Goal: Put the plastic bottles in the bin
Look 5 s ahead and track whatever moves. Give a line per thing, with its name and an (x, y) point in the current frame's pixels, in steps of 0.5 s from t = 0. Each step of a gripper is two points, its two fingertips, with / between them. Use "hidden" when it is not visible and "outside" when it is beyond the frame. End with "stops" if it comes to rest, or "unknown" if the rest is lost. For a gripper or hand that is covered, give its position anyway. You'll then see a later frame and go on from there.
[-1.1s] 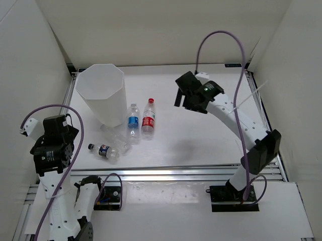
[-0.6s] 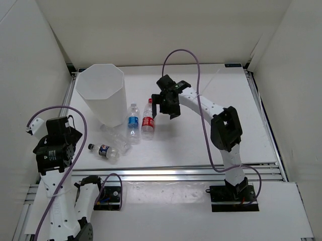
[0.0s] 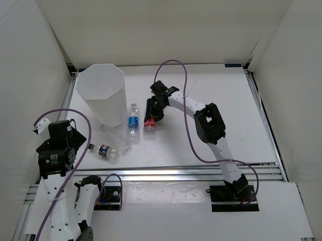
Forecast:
red-label bottle: (150, 119) (137, 85) (103, 65) (105, 105) (111, 102) stops
blue-label bottle: (133, 124) (133, 124) (133, 124) (133, 124) (133, 124) (133, 124) (133, 124) (133, 124) (133, 124) (136, 116) (138, 94)
small black-capped bottle: (104, 151) (104, 151) (104, 151) (104, 151) (102, 152) (95, 149) (75, 79) hidden hidden hidden hidden
clear unlabeled bottle: (116, 139) (116, 139) (116, 139) (116, 139) (116, 139) (116, 139) (116, 139) (116, 139) (116, 139) (106, 141) (88, 143)
robot's left gripper: (60, 155)/(76, 139) (70, 151)/(81, 139) (82, 154)/(95, 140) (89, 158)/(101, 143) (96, 162)/(104, 146) (95, 155)/(99, 144) (74, 78)/(80, 67) (71, 82)/(85, 65) (68, 124)/(80, 108) (75, 134)/(87, 118) (84, 142)/(94, 126)
robot's right gripper: (146, 121)/(152, 122) (124, 77)/(132, 76) (95, 76)/(109, 69) (120, 46)/(137, 35) (134, 83)/(149, 72) (142, 88)/(158, 76) (146, 91)/(161, 79) (162, 99)/(175, 103) (136, 114)/(145, 119) (130, 124)/(135, 127) (133, 84)/(138, 86)

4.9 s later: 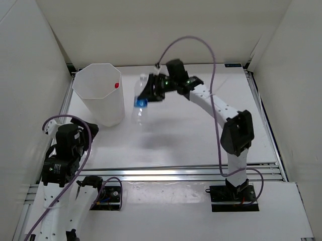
blue-label bottle: (141, 101) (117, 52) (106, 93) hidden hidden hidden hidden hidden hidden hidden hidden
clear unlabeled bottle: (89, 144) (85, 140) (89, 144) hidden (84, 141) (85, 141) (85, 140) (84, 140) (80, 138) (54, 110) (48, 71)
robot's left gripper: (85, 141)/(95, 124) (69, 143)/(79, 125) (58, 135)/(71, 118) (83, 135)/(99, 129) (86, 134)/(102, 126) (83, 133)/(93, 118) (87, 153)/(83, 136) (91, 152)/(86, 136) (87, 146)/(84, 139) (65, 114)/(60, 104) (57, 73)/(55, 60)
robot's right gripper: (138, 99)/(143, 102) (114, 55)/(119, 53) (114, 67)/(128, 58) (141, 45)/(157, 33) (143, 70)/(157, 61) (144, 70)/(157, 62) (145, 80)/(158, 74) (149, 87)/(162, 81) (154, 86)/(167, 82) (152, 87)/(166, 85) (140, 97)/(153, 94)

